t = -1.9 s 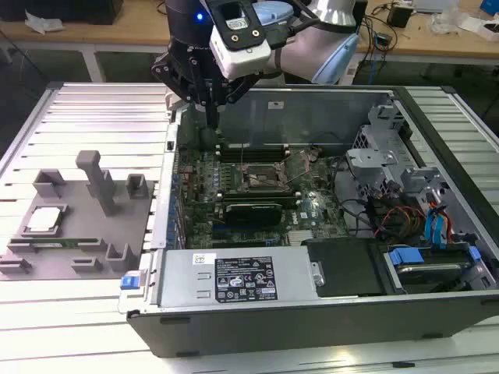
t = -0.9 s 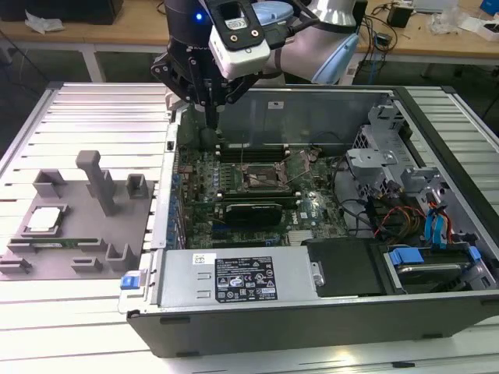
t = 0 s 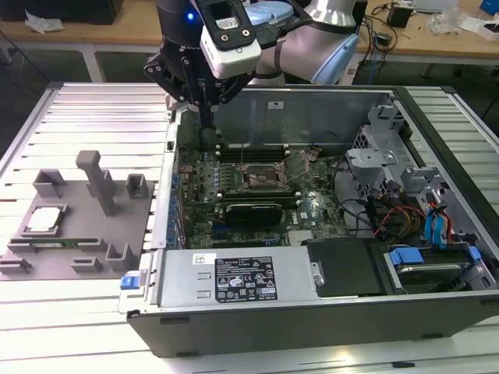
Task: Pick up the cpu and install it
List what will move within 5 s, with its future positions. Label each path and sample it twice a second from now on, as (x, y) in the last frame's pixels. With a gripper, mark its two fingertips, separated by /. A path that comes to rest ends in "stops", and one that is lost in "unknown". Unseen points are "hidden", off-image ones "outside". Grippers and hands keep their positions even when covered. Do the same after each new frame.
gripper: (208, 128)/(208, 128) (207, 128)/(206, 128) (204, 128)/(204, 128) (199, 128)/(198, 128) (194, 128)/(194, 128) (192, 128)/(191, 128) (191, 128)/(190, 128) (190, 128)/(189, 128) (188, 128)/(187, 128) (185, 128)/(184, 128) (175, 128)/(175, 128)

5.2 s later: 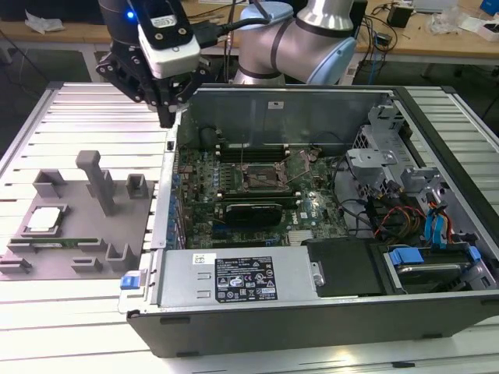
gripper: (170, 128)/(169, 128) (156, 128)/(156, 128) (144, 129)/(144, 129) (132, 129)/(132, 129) (123, 129)/(123, 129) (111, 129)/(110, 129) (100, 129)/(100, 129) (88, 129)/(87, 129) (79, 130)/(78, 130) (70, 130)/(69, 130) (60, 130)/(60, 130)

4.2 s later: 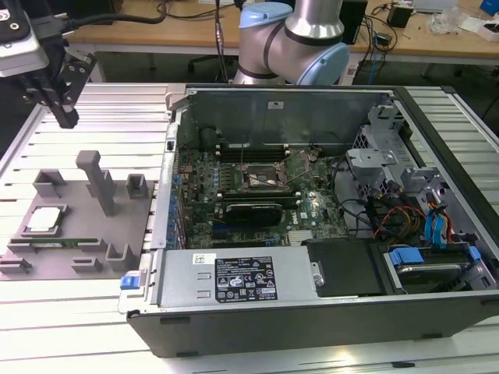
gripper: (76, 130)/(76, 130) (66, 130)/(66, 130) (57, 131)/(56, 131) (49, 133)/(48, 133) (40, 135)/(40, 135) (35, 136)/(35, 136) (34, 140)/(34, 140) (34, 146)/(34, 146) (34, 152)/(33, 152) (35, 158)/(35, 158) (37, 163)/(37, 163)

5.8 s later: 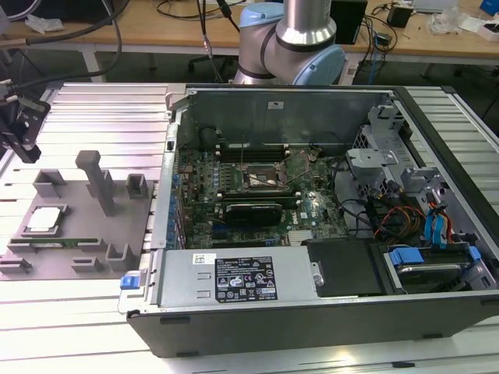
gripper: (38, 164)/(37, 164) (38, 164)/(37, 164) (38, 164)/(37, 164) (37, 168)/(36, 168) (36, 170)/(36, 170) (36, 172)/(36, 172) (35, 175)/(35, 175) (34, 180)/(33, 180) (34, 184)/(33, 184) (35, 189)/(35, 189) (36, 192)/(36, 192)

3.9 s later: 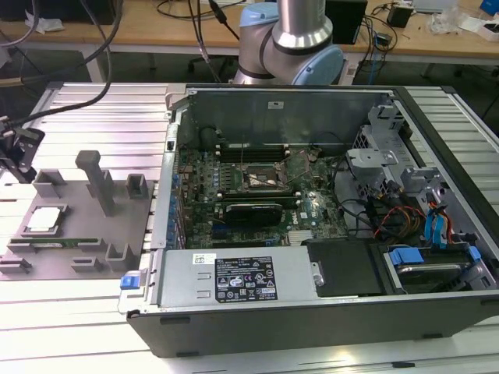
gripper: (34, 184)/(33, 184) (35, 188)/(34, 188) (36, 192)/(36, 192) (37, 196)/(37, 196) (39, 201)/(38, 201) (42, 207)/(41, 207) (43, 210)/(43, 210) (44, 214)/(44, 214) (44, 217)/(44, 217) (44, 217)/(44, 217) (50, 217)/(39, 216)

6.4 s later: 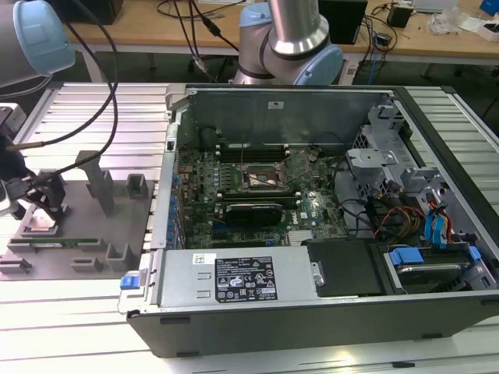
silver square CPU: (44, 218) (44, 218) (44, 218) (44, 218) (44, 218) (44, 218) (44, 218) (42, 216) (40, 213) (35, 208) (30, 203)
gripper: (60, 220)/(28, 220) (62, 221)/(29, 221) (64, 223)/(31, 223) (64, 224)/(32, 224) (64, 224)/(32, 224) (64, 224)/(32, 224) (63, 224)/(35, 225) (62, 224)/(36, 225) (59, 221)/(33, 221) (55, 216)/(29, 216) (50, 208)/(23, 209)

